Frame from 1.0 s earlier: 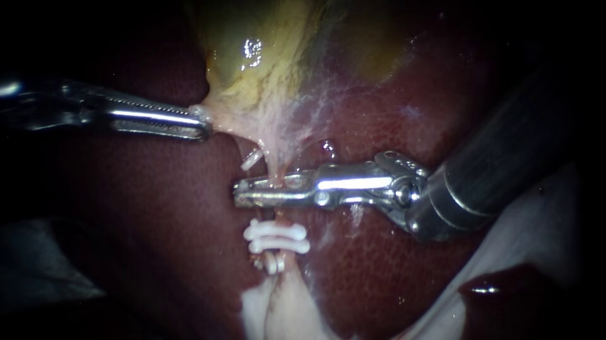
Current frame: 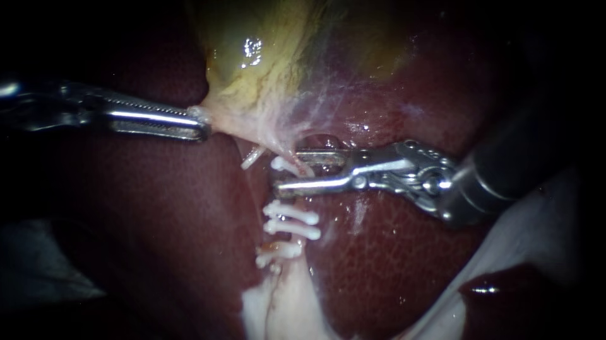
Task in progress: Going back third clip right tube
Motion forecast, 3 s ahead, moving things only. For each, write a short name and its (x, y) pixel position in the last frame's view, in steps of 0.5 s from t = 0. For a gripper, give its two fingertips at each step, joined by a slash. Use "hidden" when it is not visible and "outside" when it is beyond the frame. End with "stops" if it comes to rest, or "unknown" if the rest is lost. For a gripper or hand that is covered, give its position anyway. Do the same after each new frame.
white surgical clip: (297, 172) (309, 175) (271, 188) (273, 179) (277, 181) (279, 182) (291, 183)
thin pink tube: (300, 193) (316, 195) (283, 200) (285, 197) (283, 197) (285, 197) (295, 198)
left gripper: (205, 112)/(205, 132) (208, 113)/(208, 134) (205, 113)/(205, 133) (205, 114)/(205, 133) (205, 115)/(205, 134) (209, 116)/(209, 136) (227, 118)/(227, 138)
right gripper: (288, 155)/(275, 190) (301, 154)/(290, 200) (273, 169)/(254, 214) (282, 153)/(260, 196) (301, 167)/(299, 217) (352, 167)/(354, 227) (366, 165)/(368, 226)

